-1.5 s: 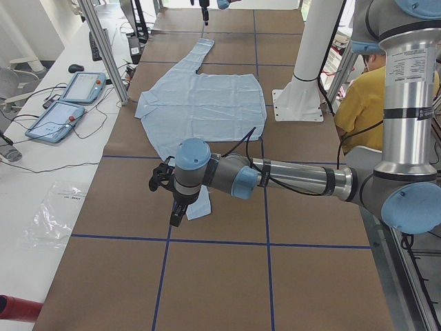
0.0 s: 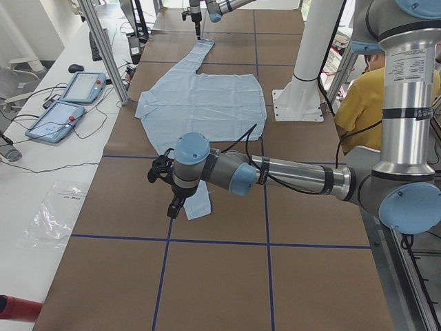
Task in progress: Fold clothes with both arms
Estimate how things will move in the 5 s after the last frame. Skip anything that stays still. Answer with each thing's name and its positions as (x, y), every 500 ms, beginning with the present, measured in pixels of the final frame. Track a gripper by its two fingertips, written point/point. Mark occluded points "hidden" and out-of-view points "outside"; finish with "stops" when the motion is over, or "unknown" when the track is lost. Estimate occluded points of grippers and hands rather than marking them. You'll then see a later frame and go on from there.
robot's left gripper: (175, 214)/(187, 193) (175, 214)/(187, 192) (175, 213)/(187, 192) (175, 213)/(187, 192) (174, 212)/(186, 191) (174, 207)/(186, 186) (173, 205)/(186, 184) (173, 203)/(186, 182) stops
robot's right gripper: (200, 40)/(200, 35) (200, 41)/(200, 36) (201, 41)/(201, 37) (201, 40)/(201, 39) (200, 40)/(200, 40) (197, 45)/(197, 45) (189, 57)/(189, 57) (175, 73)/(175, 73) (171, 89)/(171, 89) (171, 98)/(171, 98) (172, 100)/(172, 100)

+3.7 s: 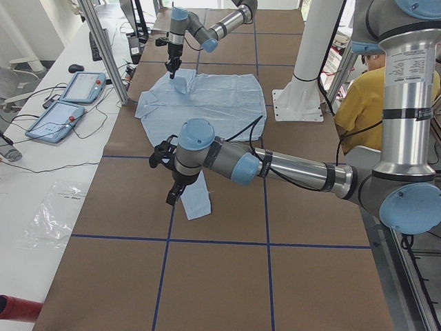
robot's left gripper: (173, 202)/(186, 181) (174, 199)/(187, 179) (174, 199)/(187, 179) (174, 201)/(187, 181) (175, 209)/(185, 187) (175, 216)/(180, 194) (183, 217)/(186, 197) (185, 218)/(187, 201) (187, 220)/(189, 204) (189, 219)/(190, 206) (190, 209)/(190, 209)
robot's right gripper: (172, 79)/(172, 79) (171, 94)/(171, 94) (171, 99)/(171, 99) (174, 104)/(175, 103) (176, 106)/(184, 104) (177, 90)/(186, 89) (179, 77)/(188, 76) (181, 73)/(190, 72) stops

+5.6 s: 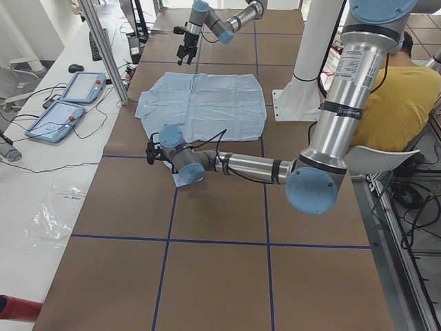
robot's left gripper: (177, 166)/(177, 165) (177, 116)/(177, 116) (179, 93)/(179, 93) (182, 80)/(182, 80) (187, 79)/(187, 79) (190, 80)/(187, 71) (196, 85)/(192, 72) (201, 96)/(196, 82) (199, 100)/(195, 85) stops
robot's right gripper: (180, 66)/(188, 65) (180, 59)/(188, 58) (181, 58)/(189, 57) (182, 59)/(189, 58) (182, 58)/(190, 57) (183, 58)/(190, 56) (193, 59)/(200, 57) (218, 64)/(226, 61) (237, 74)/(244, 70) (245, 78)/(251, 73) (247, 78)/(253, 74)

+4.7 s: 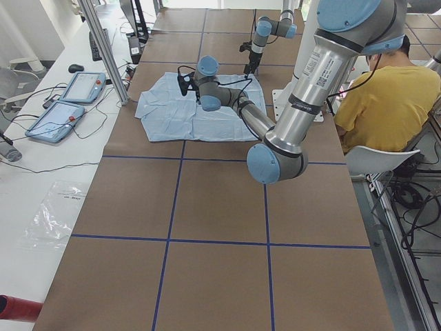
robot's left gripper: (197, 101)/(193, 86) (197, 102)/(193, 87) (196, 102)/(192, 87) (196, 103)/(192, 88) (197, 104)/(192, 89) (216, 116)/(211, 99) (241, 134)/(235, 118) (254, 138)/(246, 124) (257, 139)/(251, 128) (258, 139)/(255, 133) (260, 139)/(257, 135)

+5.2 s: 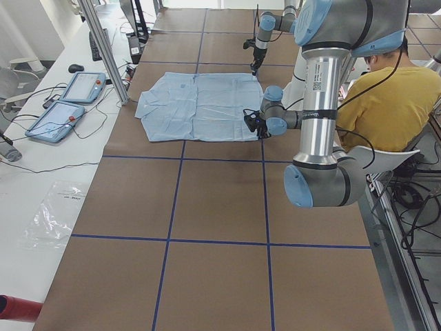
light blue shirt: (200, 108) (201, 107) (202, 106) (201, 105) (200, 105) (195, 105) (191, 106) (188, 107) (185, 107) stops
robot's left gripper: (260, 139)/(257, 136) (259, 136)/(259, 136) (261, 128)/(261, 127) (268, 112)/(268, 112) (250, 101)/(250, 101) (227, 94)/(227, 94) (205, 106)/(205, 106) (183, 119)/(183, 119) (164, 129)/(164, 129) (158, 133)/(158, 133) (156, 135)/(156, 135)
robot's right gripper: (254, 75)/(254, 75) (254, 75)/(254, 75) (257, 71)/(257, 71) (260, 61)/(260, 61) (248, 55)/(248, 55) (229, 49)/(229, 49) (209, 50)/(209, 50) (190, 58)/(190, 58) (178, 62)/(178, 62) (174, 66)/(174, 66) (174, 68)/(174, 67)

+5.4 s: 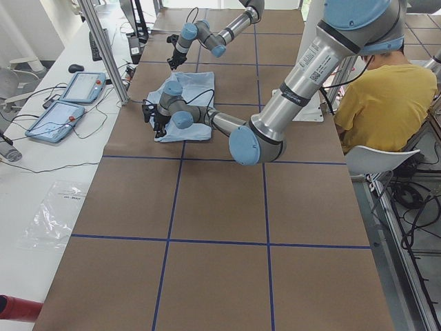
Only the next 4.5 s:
light blue shirt: (184, 108) (184, 108) (184, 108) (184, 108) (184, 108) (184, 108) (194, 100) (208, 94) (221, 90) (235, 86)
robot's left gripper: (157, 137)/(155, 131) (157, 135)/(155, 128) (158, 136)/(157, 128) (159, 137)/(157, 129) (159, 138)/(157, 131) (159, 138)/(157, 131) (159, 134)/(158, 127) (168, 123)/(167, 115) (179, 112)/(177, 104) (199, 111)/(196, 103)
robot's right gripper: (173, 69)/(174, 69) (180, 68)/(189, 66) (203, 69)/(212, 65) (206, 72)/(215, 69) (206, 75)/(212, 73) (210, 74)/(210, 74) (223, 64)/(223, 64) (255, 57)/(255, 57) (278, 55)/(278, 55) (271, 59)/(275, 55)

